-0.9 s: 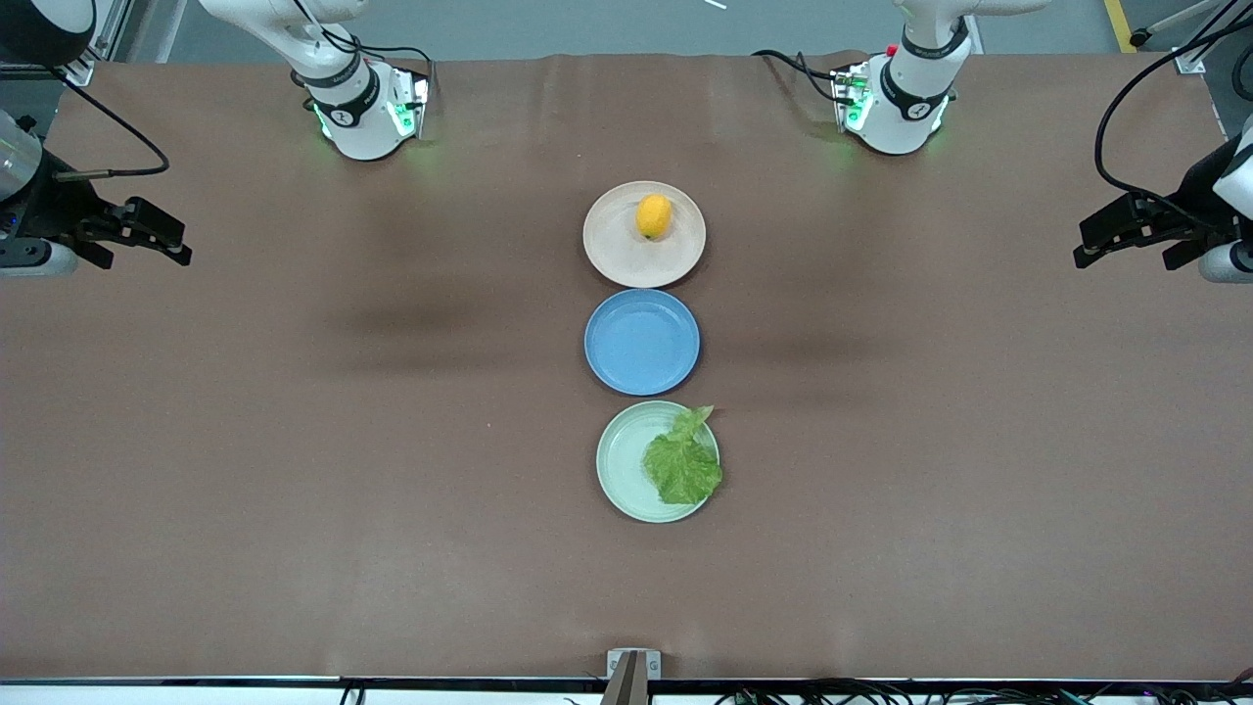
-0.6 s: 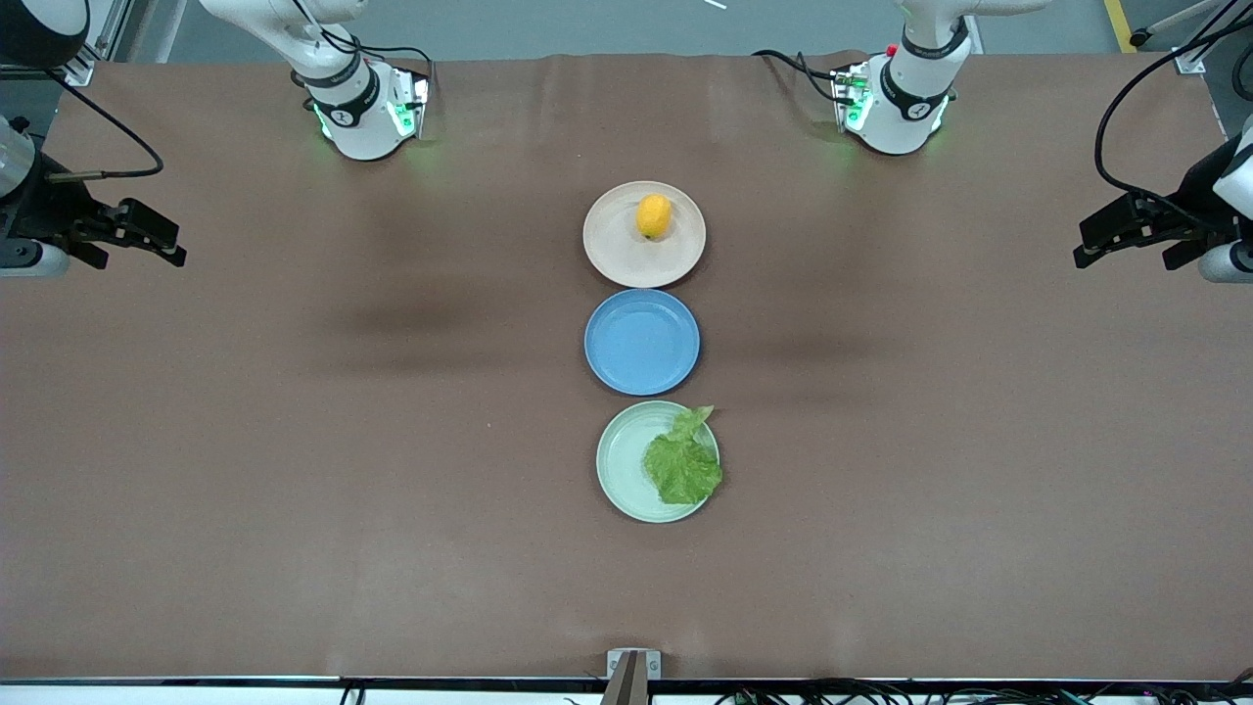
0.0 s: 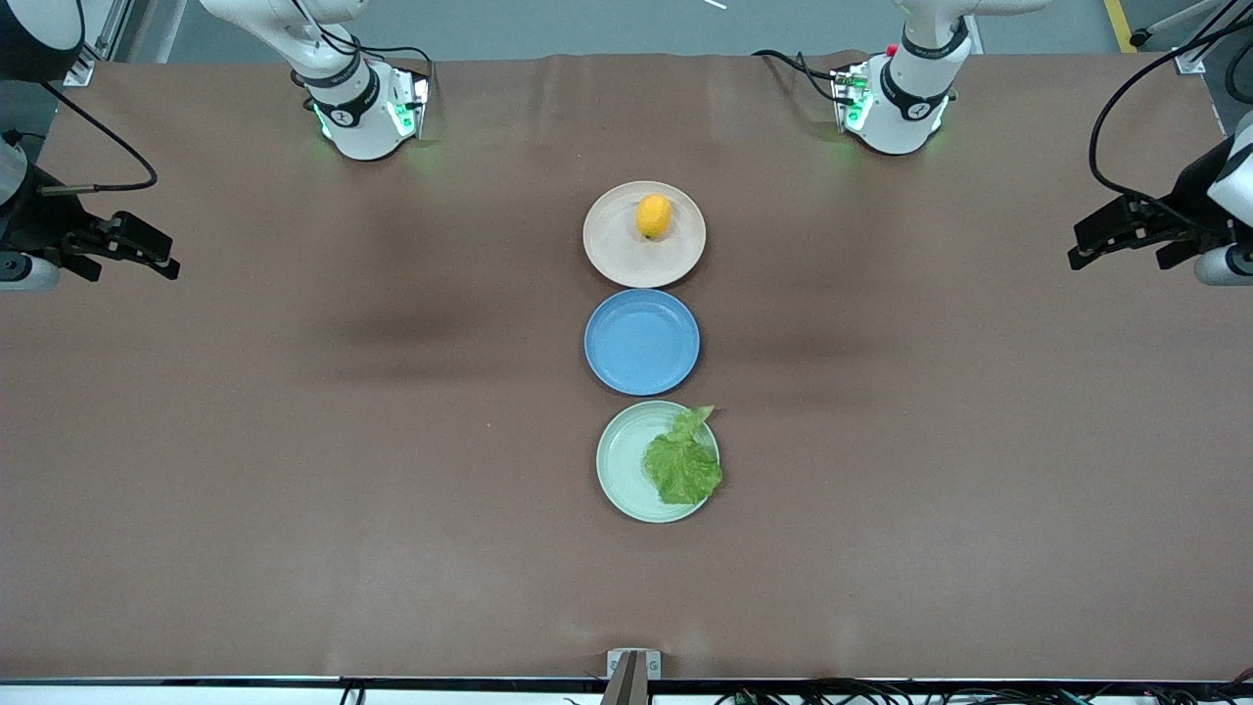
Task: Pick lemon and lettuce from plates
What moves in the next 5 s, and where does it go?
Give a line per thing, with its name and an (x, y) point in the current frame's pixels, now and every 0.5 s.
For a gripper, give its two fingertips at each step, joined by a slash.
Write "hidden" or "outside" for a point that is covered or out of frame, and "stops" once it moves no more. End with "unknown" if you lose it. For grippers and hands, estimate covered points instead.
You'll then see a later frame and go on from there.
yellow lemon: (654, 215) (654, 215) (654, 215) (654, 215) (654, 215) (654, 215) (654, 215) (654, 216) (641, 225) (553, 274) (465, 323)
green lettuce leaf: (683, 460) (683, 460) (683, 460) (683, 460) (683, 460) (683, 460) (683, 460) (684, 462) (695, 468) (757, 439) (820, 409)
robot's left gripper: (1073, 263)/(1154, 263) (915, 314)/(986, 306) (758, 412)/(816, 395) (685, 465)/(733, 443) (670, 461)/(714, 438) (676, 459)/(709, 440) (682, 456)/(701, 446) (689, 453)/(693, 451) (689, 464)/(691, 463) (747, 448)/(748, 448) (841, 398)/(842, 397)
robot's right gripper: (102, 274)/(174, 273) (106, 276)/(178, 275) (112, 279)/(182, 278) (152, 310)/(218, 308) (293, 293)/(352, 304) (495, 241)/(546, 261) (591, 230)/(636, 247) (623, 215)/(665, 230) (629, 212)/(666, 224) (627, 236)/(656, 247) (486, 307)/(520, 316)

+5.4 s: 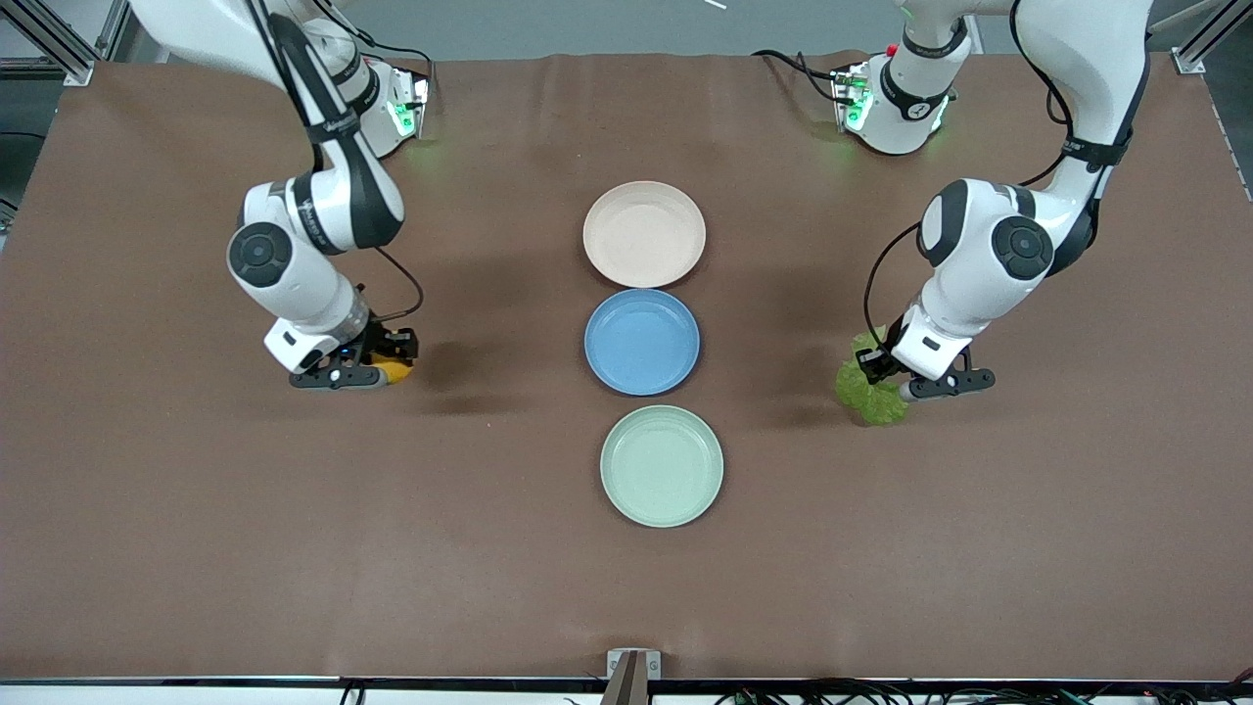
yellow lemon: (390, 364) (369, 379) stops
robot's left gripper: (871, 380)/(872, 380) (893, 374)/(894, 374) (892, 378)/(910, 380) (939, 345)/(995, 347) (1032, 302)/(1097, 301) (1092, 276)/(1170, 273) stops
robot's right gripper: (374, 362)/(409, 360) (348, 379)/(382, 374) (343, 381)/(377, 376) (309, 385)/(363, 376) (203, 378)/(271, 368) (167, 362)/(236, 355) (124, 313)/(197, 306) (133, 282)/(206, 273) (128, 266)/(202, 257) (119, 256)/(194, 247) (117, 256)/(193, 247)

